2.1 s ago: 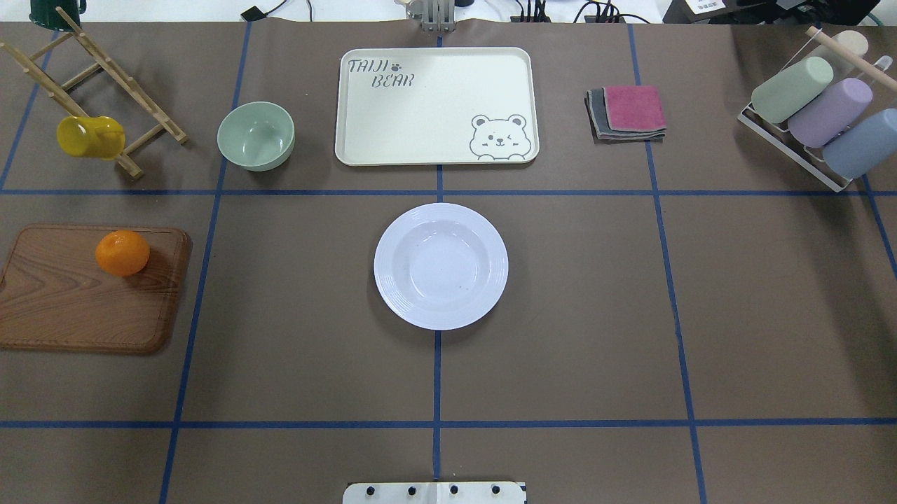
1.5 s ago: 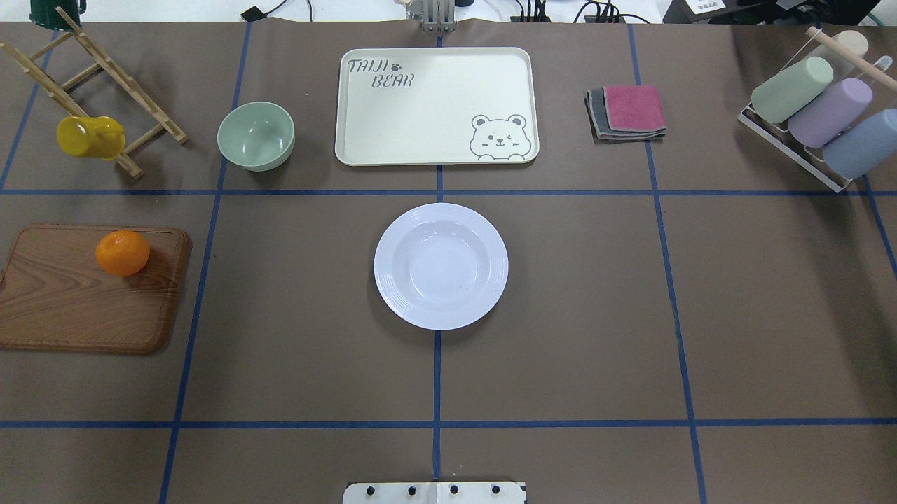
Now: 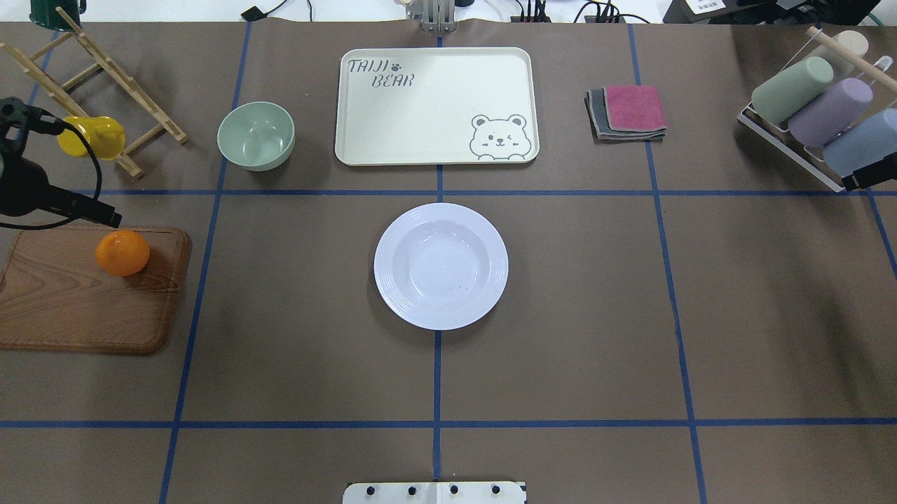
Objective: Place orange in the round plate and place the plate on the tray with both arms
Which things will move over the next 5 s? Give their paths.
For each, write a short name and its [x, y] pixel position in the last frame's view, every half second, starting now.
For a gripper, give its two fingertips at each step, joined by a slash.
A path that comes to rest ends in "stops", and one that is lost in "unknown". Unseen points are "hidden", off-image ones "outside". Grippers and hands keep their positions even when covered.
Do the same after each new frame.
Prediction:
orange: [122, 252] [122, 252] [122, 252] [123, 252] [137, 245] [221, 223] [390, 253] [457, 277] [459, 265] [435, 236] [424, 264]
robot's left gripper: [67, 207]/[116, 220] [92, 228]/[140, 241] [96, 238]/[144, 252] [105, 246]/[151, 261] [122, 244]/[159, 256] [228, 223]/[269, 229] [371, 251]/[416, 255] [442, 278]/[486, 281] [442, 269]/[485, 272] [403, 228]/[447, 229] [358, 193]/[408, 190]
robot's right gripper: [853, 183]/outside [853, 183]/outside [853, 183]/outside [853, 183]/outside [853, 183]/outside [856, 187]/outside [864, 197]/outside [872, 206]/outside [874, 209]/outside [876, 211]/outside [888, 224]/outside

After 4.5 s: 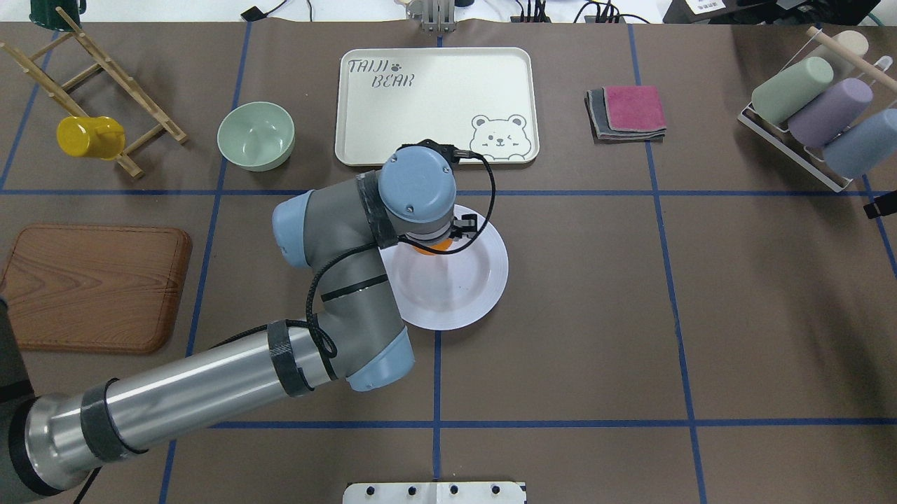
orange: [433, 234] [423, 267] [456, 263] [466, 263] [466, 265] [464, 268] stops
robot's left gripper: [397, 225]/[443, 225] [357, 191]/[407, 189] [324, 189]/[374, 194] [267, 180]/[320, 189] [103, 134]/[163, 153] outside/[18, 169] outside outside outside outside outside
robot's right gripper: [876, 211]/outside [888, 225]/outside [893, 212]/outside outside outside [890, 156]/outside [763, 141]/[802, 181] [608, 177]/[637, 222] [534, 246]/[559, 283] [518, 272]/[539, 304] [508, 282]/[527, 309]

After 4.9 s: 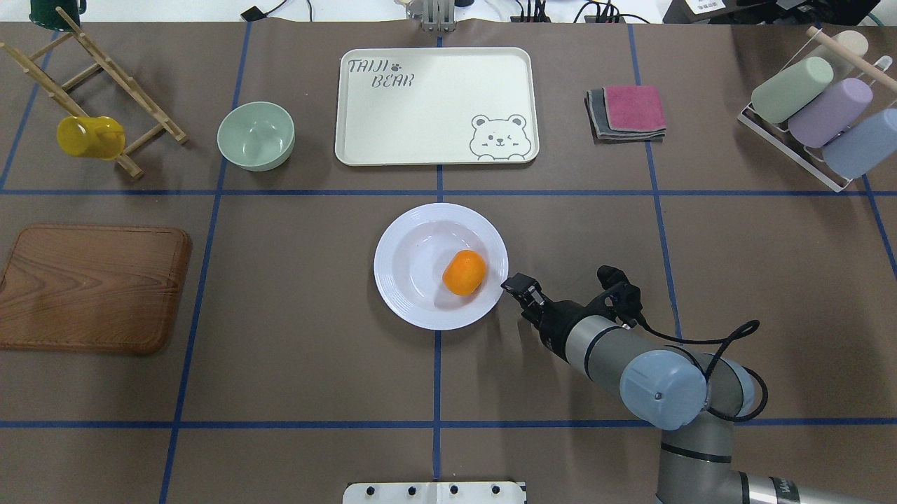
orange: [464, 273] [463, 274] [463, 273] [466, 275] [466, 274] [451, 254] [435, 233] [431, 225] [437, 189] [440, 149] [440, 106]
white round plate: [440, 266] [440, 266] [440, 266] [441, 264] [442, 262] [442, 255] [443, 248] [446, 236] [449, 200] [450, 159] [449, 115]
robot's right gripper: [509, 282]/[529, 309] [499, 286]/[517, 309] [492, 288]/[504, 303] [491, 291]/[501, 303] [490, 292]/[494, 297] [485, 279]/[488, 283] [497, 267]/[498, 270] [501, 251]/[502, 253] [503, 220]/[503, 222] [504, 157]/[505, 160] [491, 109]/[492, 111]

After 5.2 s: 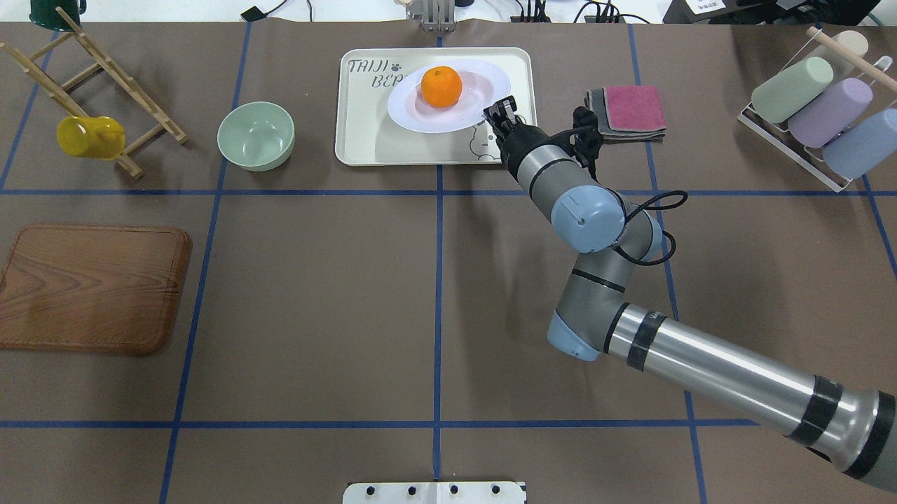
robot's right gripper: [486, 95]/[486, 98] [490, 85]/[493, 99] [498, 95]/[527, 134] [590, 76]/[641, 96] [765, 63]/[827, 62] [885, 97]/outside outside outside outside outside outside

